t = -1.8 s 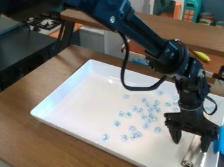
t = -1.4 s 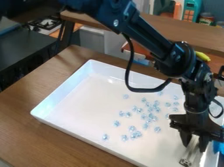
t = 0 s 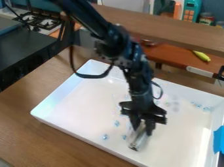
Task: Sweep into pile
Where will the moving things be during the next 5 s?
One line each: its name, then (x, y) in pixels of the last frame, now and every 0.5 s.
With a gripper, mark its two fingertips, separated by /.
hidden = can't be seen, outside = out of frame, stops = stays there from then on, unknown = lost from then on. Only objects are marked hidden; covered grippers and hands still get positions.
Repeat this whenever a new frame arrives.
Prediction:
silver aluminium bar: (144, 130) (121, 127) (96, 117) (88, 112) (112, 112) (159, 111) (184, 113) (199, 116) (214, 119) (209, 121) (205, 122)
small blue beads: (148, 113) (140, 112) (131, 109) (127, 107) stops
black robot gripper: (135, 130)/(149, 136) (114, 127)/(127, 133) (89, 119)/(101, 124) (82, 114)/(93, 120) (105, 113)/(117, 118) (151, 114)/(166, 118) (175, 117)/(191, 120) (191, 120)/(206, 124) (206, 123)/(222, 127) (201, 124)/(217, 128) (196, 125)/(212, 128)

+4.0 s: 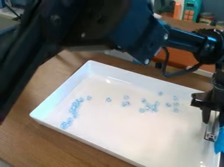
silver aluminium bar: (214, 119) (209, 121) (205, 122) (183, 116) (149, 104) (151, 87) (186, 89) (205, 101) (216, 113) (215, 120) (206, 119)
small blue beads: (126, 106) (126, 106) (126, 106) (124, 106) (120, 106) (120, 106) (120, 106) (121, 105) stops
black robot gripper: (206, 123)/(222, 127) (201, 124)/(217, 128) (196, 125)/(212, 128) (175, 119)/(190, 121) (143, 108)/(156, 108) (145, 92)/(159, 91) (179, 94)/(195, 94) (198, 106)/(213, 107) (209, 118)/(223, 119) (207, 125)/(223, 127) (199, 124)/(214, 125)

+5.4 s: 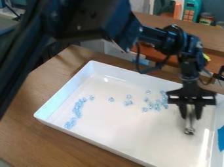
silver aluminium bar: (191, 114) (162, 108) (146, 105) (132, 103) (108, 102) (89, 103) (100, 97) (137, 100) (147, 103) (139, 99) (130, 94)
small blue beads: (121, 105) (116, 104) (111, 104) (104, 103) (92, 102) (81, 103) stops
black robot gripper: (184, 119)/(198, 120) (156, 112)/(169, 113) (140, 109)/(153, 109) (126, 108)/(138, 107) (102, 106)/(114, 106) (83, 106)/(95, 107) (93, 100)/(106, 100) (131, 104)/(144, 105) (141, 106)/(154, 107) (134, 103)/(146, 103) (125, 99)/(136, 98)

